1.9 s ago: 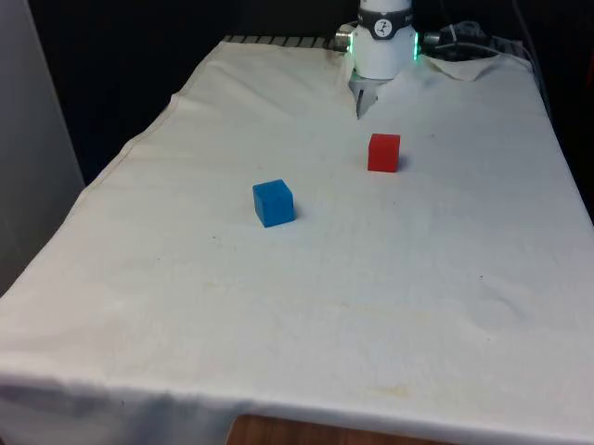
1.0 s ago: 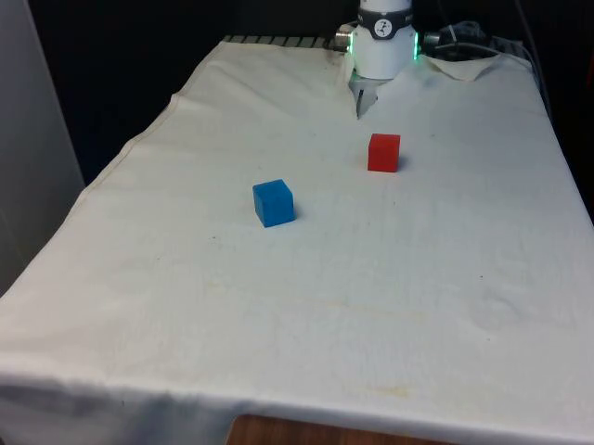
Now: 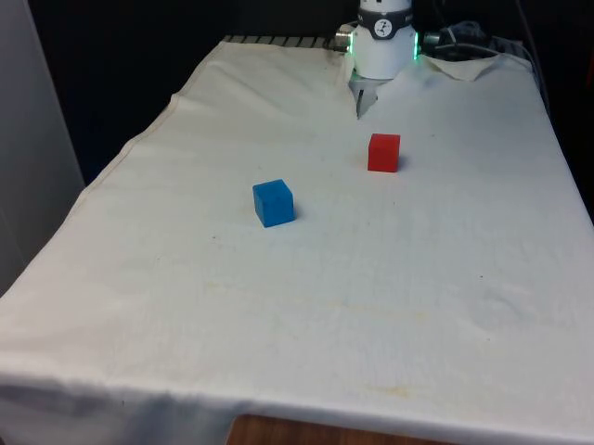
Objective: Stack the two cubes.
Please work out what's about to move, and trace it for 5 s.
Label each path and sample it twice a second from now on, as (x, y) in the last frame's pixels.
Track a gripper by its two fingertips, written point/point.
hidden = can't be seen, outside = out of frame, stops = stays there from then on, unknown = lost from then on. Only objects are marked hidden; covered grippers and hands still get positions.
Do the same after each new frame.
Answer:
black robot gripper: (379, 1)/(443, 4) (377, 31)/(440, 34) (375, 55)/(436, 59) (373, 69)/(433, 73) (374, 86)/(432, 89) (375, 108)/(432, 110) (370, 118)/(427, 120) (364, 126)/(420, 128) (361, 131)/(417, 134) (357, 138)/(412, 140) (356, 144)/(410, 147)

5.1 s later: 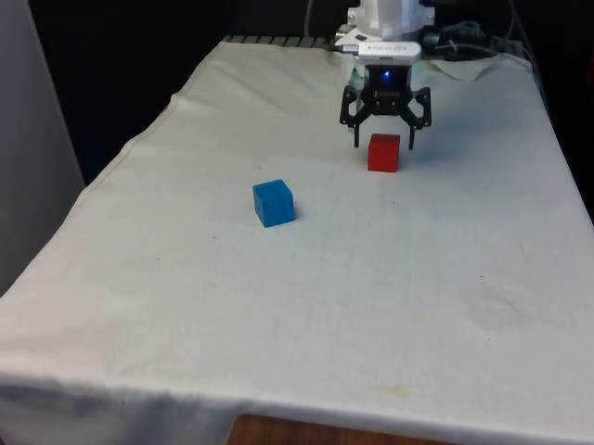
red cube: (383, 153) (381, 153) (378, 153) (374, 147) (368, 137) (366, 126) (362, 117) (339, 126) (315, 138) (299, 154) (279, 163)
black robot gripper: (356, 146)/(410, 148) (359, 155)/(402, 157) (361, 164)/(394, 166) (357, 157)/(391, 159) (351, 148)/(386, 150) (348, 137)/(384, 139) (344, 129)/(381, 131) (320, 137)/(357, 141) (297, 149)/(334, 154) (282, 164)/(320, 170) (262, 172)/(299, 178)

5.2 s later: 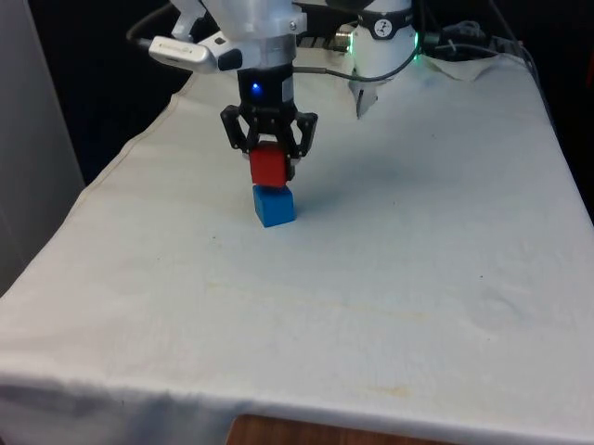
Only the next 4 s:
red cube: (269, 164) (268, 167) (271, 171) (277, 174) stops
black robot gripper: (252, 172)/(290, 180) (252, 174)/(289, 182) (256, 177)/(292, 186) (261, 181)/(297, 190) (255, 180)/(292, 189) (251, 178)/(296, 187) (245, 171)/(303, 180) (248, 160)/(308, 168) (252, 148)/(316, 155)

